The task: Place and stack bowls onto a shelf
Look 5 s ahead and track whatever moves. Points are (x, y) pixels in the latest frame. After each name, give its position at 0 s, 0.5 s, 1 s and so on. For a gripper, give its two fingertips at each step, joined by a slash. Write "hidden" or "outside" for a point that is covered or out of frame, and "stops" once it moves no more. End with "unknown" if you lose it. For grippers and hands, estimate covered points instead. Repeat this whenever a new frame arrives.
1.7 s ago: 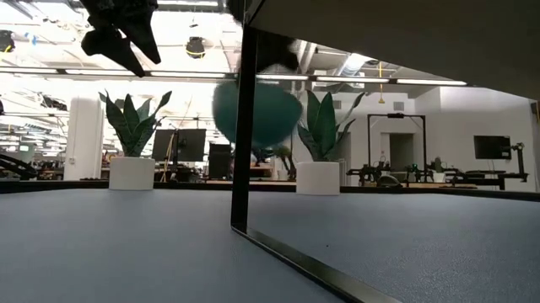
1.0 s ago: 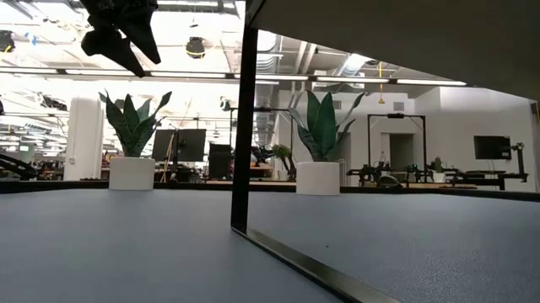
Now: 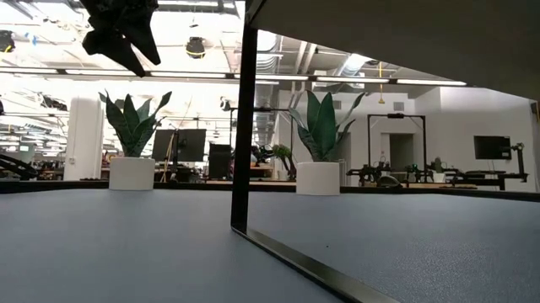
robot's left gripper: (145, 75)/(159, 64) (145, 75)/(159, 63) (145, 75)/(159, 64) (145, 75)/(160, 64) (145, 75)/(159, 64) (145, 75)/(159, 64) (145, 75)/(159, 64) (146, 74)/(162, 61) outside (236, 23)/outside (237, 23)/outside

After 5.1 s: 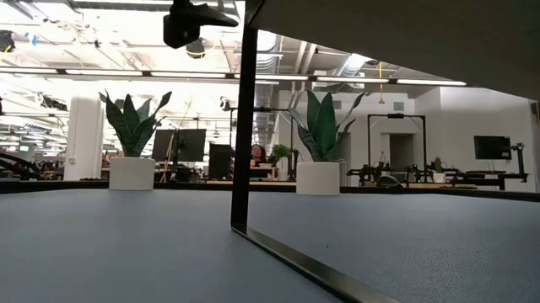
robot's left gripper: (237, 23)/outside (237, 25)/outside outside outside outside outside outside (155, 25)/outside (151, 49)/(133, 13) (150, 46)/(129, 12) (150, 72)/(131, 42)
robot's right gripper: outside outside outside outside outside outside outside outside/(440, 1) (422, 38)/(421, 41) (416, 43)/(415, 45) (408, 80)/(407, 82)

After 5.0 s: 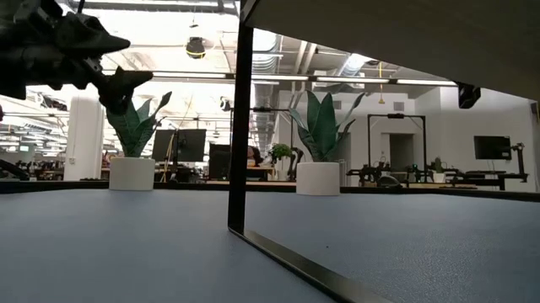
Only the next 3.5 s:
robot's left gripper: (150, 72)/(131, 42) (145, 84)/(122, 55) (127, 60)/(89, 25) (131, 72)/(103, 44) (139, 87)/(124, 60) stops
robot's right gripper: (408, 80)/(407, 82) (408, 81)/(407, 83) (408, 66)/(407, 68) stops

